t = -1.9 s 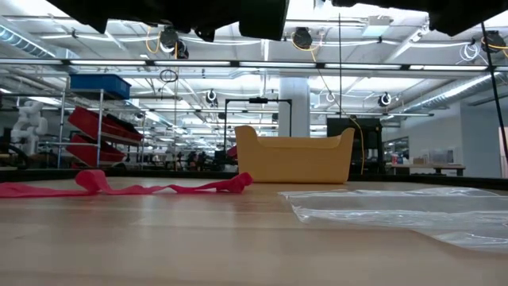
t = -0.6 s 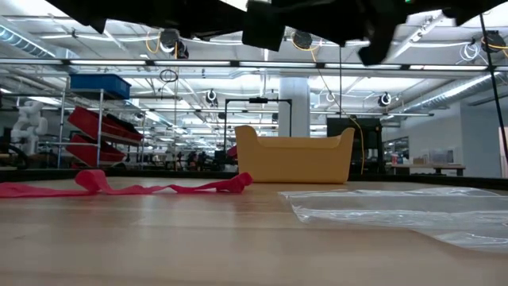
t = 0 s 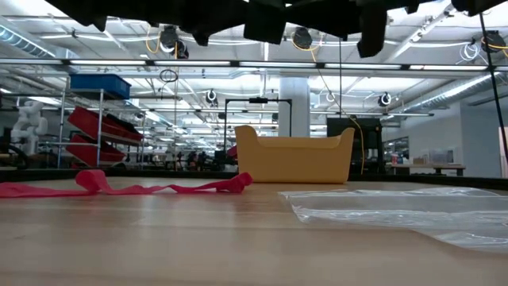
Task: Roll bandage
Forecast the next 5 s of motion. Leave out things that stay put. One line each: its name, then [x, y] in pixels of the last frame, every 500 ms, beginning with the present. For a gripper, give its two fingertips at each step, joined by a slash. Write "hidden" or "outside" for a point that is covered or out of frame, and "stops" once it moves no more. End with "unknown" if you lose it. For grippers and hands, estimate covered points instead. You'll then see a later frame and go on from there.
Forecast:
green bandage roll: [265, 23] [265, 32] [266, 37] [266, 37] [265, 35] [262, 20] [260, 13] [259, 9] [260, 10] [264, 18] [268, 26]
robot's left gripper: [258, 14]/[258, 13] [257, 25]/[257, 24] [259, 26]/[260, 24] [259, 29]/[259, 28] [259, 27]/[259, 27] [253, 17]/[252, 18] outside outside [255, 6]/[256, 5] [264, 13]/[264, 8] [264, 15]/[264, 11]
robot's right gripper: [282, 11]/outside [284, 22]/[286, 8] [277, 10]/outside [272, 5]/[272, 5] [263, 32]/[263, 32] [266, 40]/[266, 40] [263, 34]/[263, 34] [254, 14]/[255, 25] outside/[293, 5] [290, 4]/outside [277, 7]/outside

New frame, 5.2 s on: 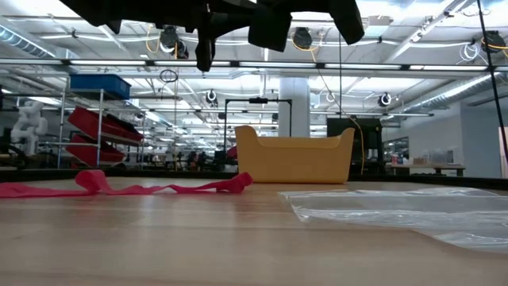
green bandage roll: [269, 29] [269, 29] [269, 29] [268, 40] [265, 68] [261, 134] [266, 164] [276, 171] [289, 176] [312, 180] [320, 183]
clear plastic bag: [421, 213] [421, 213] [421, 213] [421, 213] [424, 213] [431, 213] [435, 213] stops
robot's left gripper: [264, 15]/[264, 11] [264, 15]/[264, 10] [263, 17]/[264, 13] [262, 30]/[262, 27] [262, 4]/[262, 3] [258, 28]/[258, 27] [246, 86]/[246, 86] [219, 121]/[218, 121] [211, 113]/[208, 115] [242, 122]/[229, 127] [238, 128]/[224, 132]
robot's right gripper: [275, 6]/outside [273, 6]/outside [274, 3]/[274, 3] [278, 19]/[278, 19] [268, 38]/[268, 38] [276, 86]/[276, 86] [285, 124]/[286, 125] [286, 142]/[286, 143] [285, 140]/[287, 141] [363, 153]/[351, 160] [380, 164]/[356, 186]

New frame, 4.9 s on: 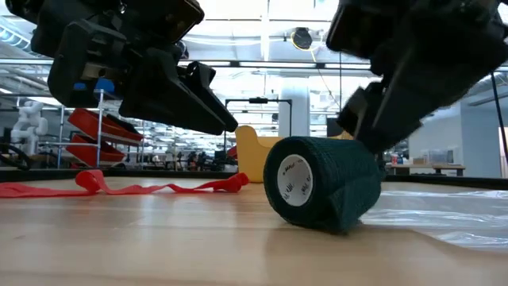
green bandage roll: [322, 184] [312, 183] [291, 180] [252, 179] [247, 173] [242, 168] [238, 87] [234, 11] [232, 14] [229, 13] [227, 11]
robot's left gripper: [240, 126]/[226, 130] [237, 130]/[223, 133] [233, 131]/[218, 135] [236, 132]/[222, 134] [235, 133]/[221, 133] [234, 137]/[220, 137] [223, 90]/[215, 88] [216, 41]/[213, 47] [220, 25]/[217, 30] [204, 5]/[200, 10] outside/[212, 2]
robot's right gripper: [376, 137]/[353, 161] [396, 156]/[358, 196] [352, 110]/[325, 156] [275, 118]/[273, 151] [275, 148]/[273, 174] [270, 148]/[269, 150] [257, 52]/[257, 52] outside outside [241, 8]/[241, 9] outside

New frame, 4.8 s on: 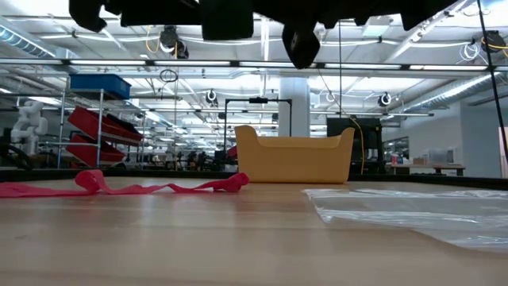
green bandage roll: [227, 16] [227, 5] [235, 6] [248, 17] [261, 33] [268, 40] [267, 41] [266, 46] [266, 50] [267, 54] [267, 55]
robot's left gripper: [205, 8]/[204, 17] outside outside [251, 24]/[252, 23] [263, 50]/[264, 48] [269, 52]/[270, 51] [270, 49]/[271, 47] [269, 55]/[269, 53] [267, 62]/[267, 61] stops
robot's right gripper: outside outside outside outside outside [265, 4]/outside [262, 10]/[262, 6] [258, 14]/[258, 13] [267, 2]/[267, 2] [278, 14]/[278, 14] [266, 29]/[265, 21]

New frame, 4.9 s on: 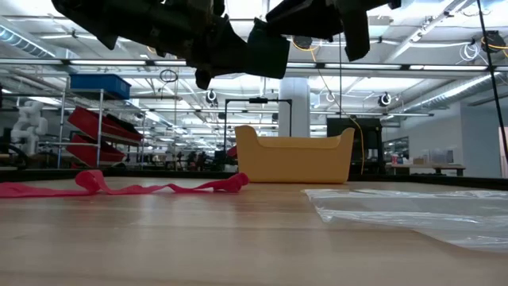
green bandage roll: [267, 55] [266, 57] [267, 54] [266, 57] [261, 70] [261, 70] [260, 72] [261, 74] [261, 71] [258, 60] [256, 48]
robot's left gripper: [267, 65]/[267, 64] [267, 66]/[267, 65] [267, 65]/[267, 64] [267, 63]/[267, 62] [262, 79]/[262, 78] [261, 80]/[261, 80] [258, 81]/[259, 81] [257, 84]/[258, 84] [261, 78]/[262, 78] [264, 61]/[264, 61] [264, 49]/[264, 49]
robot's right gripper: [268, 26]/[267, 18] [264, 34]/[264, 29] [268, 26]/[268, 26] [272, 40]/[272, 40] [263, 25]/[263, 25] [268, 10]/[268, 10] [274, 6]/[274, 6] [269, 32]/[269, 32] [263, 53]/[263, 53] [260, 38]/[259, 40] [269, 10]/[269, 14]

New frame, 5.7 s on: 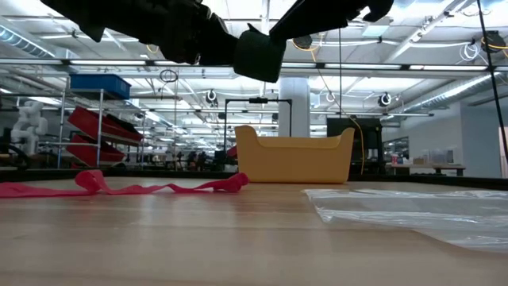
green bandage roll: [260, 56] [259, 56] [254, 37] [256, 45] [256, 62] [253, 47] [251, 37] [249, 51] [244, 55] stops
robot's left gripper: [264, 57]/[264, 57] [264, 56]/[264, 56] [265, 38]/[264, 38] [265, 47]/[265, 47] [263, 58]/[262, 59] [263, 51]/[262, 51] [263, 39]/[263, 39] [260, 50]/[260, 51] [256, 42]/[255, 44] stops
robot's right gripper: [272, 37]/[271, 35] [272, 37]/[272, 35] [271, 40]/[271, 40] [272, 3]/[272, 3] [252, 40]/[252, 40] [254, 32]/[254, 32] [256, 37]/[256, 37] [265, 2]/[264, 4] [257, 11]/[256, 15] [253, 18]/[253, 18] [249, 5]/[249, 4]

